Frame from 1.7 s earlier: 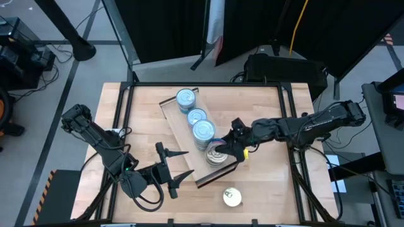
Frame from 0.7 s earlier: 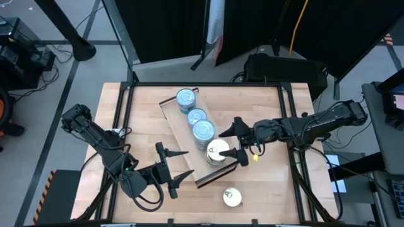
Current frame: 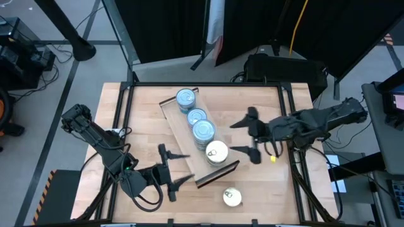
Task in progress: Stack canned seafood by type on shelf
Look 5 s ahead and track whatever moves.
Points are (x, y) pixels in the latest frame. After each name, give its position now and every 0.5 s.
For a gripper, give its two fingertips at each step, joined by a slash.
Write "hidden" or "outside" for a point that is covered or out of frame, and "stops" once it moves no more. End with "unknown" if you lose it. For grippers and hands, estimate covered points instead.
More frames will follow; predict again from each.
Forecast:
robot's left gripper: (191, 155)/(195, 173) (205, 178)/(204, 198) (220, 208)/(219, 217) (223, 214)/(223, 214) (223, 214)/(223, 215) (226, 205)/(226, 206) (225, 200)/(225, 200) (225, 198)/(225, 198) (224, 198)/(224, 198) stops
robot's right gripper: (228, 148)/(228, 128) (260, 180)/(259, 165) (255, 200)/(254, 191) (245, 202)/(245, 199) (242, 199)/(242, 199) (242, 200)/(242, 200) stops

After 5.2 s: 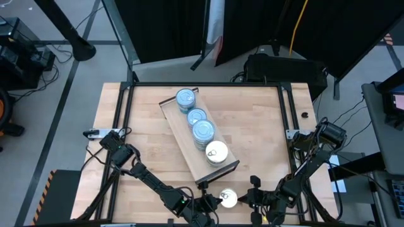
blue-labeled pull-tab tuna can: (229, 198) (229, 198) (229, 198) (236, 203) (239, 208) (239, 208) (238, 207) (238, 206) (240, 206) (242, 205) (243, 204)
robot's left gripper: (222, 200)/(222, 200) (222, 200)/(222, 200) (223, 202)/(223, 202) (223, 202)/(223, 202) (221, 218)/(221, 218) (223, 217)/(223, 217) (222, 219)/(221, 219) (218, 217)/(218, 217) (216, 216)/(216, 216) (219, 210)/(219, 210) (222, 200)/(222, 203)
robot's right gripper: (238, 200)/(238, 200) (238, 199)/(238, 199) (239, 200)/(239, 200) (243, 200)/(243, 200) (249, 202)/(249, 202) (248, 218)/(249, 217) (243, 223)/(249, 215) (235, 212)/(246, 203) (233, 207)/(245, 199) (241, 204)/(247, 198) (245, 204)/(249, 197)

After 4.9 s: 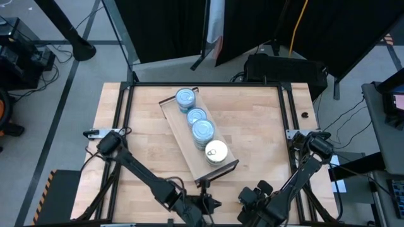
blue-labeled pull-tab tuna can: (244, 204) (237, 202) (230, 200) (220, 198) (216, 194) (213, 194) (207, 185) (215, 164) (220, 154) stops
robot's left gripper: (222, 203)/(222, 204) (220, 196)/(218, 207) (215, 184)/(215, 203) (214, 184)/(214, 206) (213, 181)/(213, 198) (211, 186)/(211, 199) (205, 177)/(206, 190) (216, 146)/(217, 155) (217, 144)/(217, 152) (219, 147)/(217, 154) (217, 151)/(214, 155)
robot's right gripper: (245, 203)/(250, 196) (237, 207)/(239, 197) (231, 205)/(231, 193) (223, 205)/(222, 193) (217, 200)/(217, 188) (220, 202)/(220, 183) (250, 184)/(255, 160) (247, 174)/(257, 156) (249, 169)/(257, 154) stops

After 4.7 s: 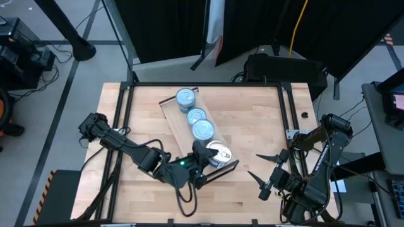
robot's left gripper: (218, 151)/(216, 157) (216, 148)/(213, 152) (216, 146)/(212, 150) (216, 146)/(212, 151) (217, 146)/(212, 154) (217, 145)/(212, 155) (218, 144)/(213, 156) (219, 146)/(214, 160) (220, 145)/(216, 160) (221, 143)/(218, 158) (221, 146)/(218, 162)

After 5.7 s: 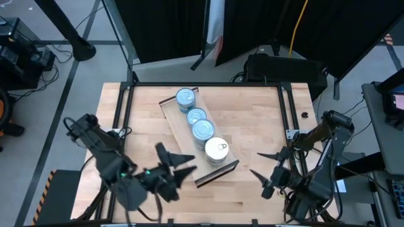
robot's left gripper: (198, 156)/(200, 166) (175, 148)/(175, 148) (173, 149)/(173, 149) (162, 146)/(162, 146) (159, 142)/(159, 142) (158, 139)/(158, 139) (156, 137)/(156, 137) (153, 137)/(153, 137) (155, 134)/(155, 134) (157, 133)/(157, 133) (158, 130)/(158, 130)
robot's right gripper: (250, 169)/(257, 153) (271, 132)/(271, 131) (267, 135)/(267, 135) (258, 153)/(258, 153) (253, 148)/(253, 148) (247, 143)/(247, 143) stops

